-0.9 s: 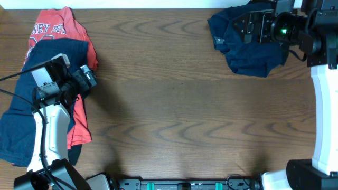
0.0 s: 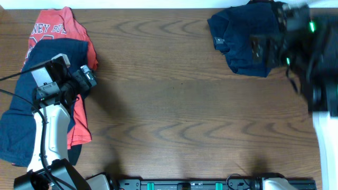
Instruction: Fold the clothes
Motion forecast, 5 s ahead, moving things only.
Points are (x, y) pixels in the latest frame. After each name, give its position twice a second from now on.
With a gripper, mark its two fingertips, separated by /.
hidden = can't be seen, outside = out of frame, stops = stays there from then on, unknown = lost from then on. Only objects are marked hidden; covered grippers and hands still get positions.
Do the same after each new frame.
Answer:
robot's left gripper: (72, 82)/(93, 71) (72, 82)/(93, 71) (72, 82)/(93, 71) (72, 82)/(93, 71) (72, 82)/(93, 71) (72, 82)/(93, 71) (72, 86)/(94, 75) (94, 77)/(122, 82) (98, 94)/(126, 101) (95, 99)/(124, 104) (96, 103)/(125, 107)
robot's right gripper: (251, 40)/(286, 35) (254, 91)/(286, 89) (244, 108)/(272, 105) (245, 108)/(274, 105) (248, 106)/(277, 105) stops

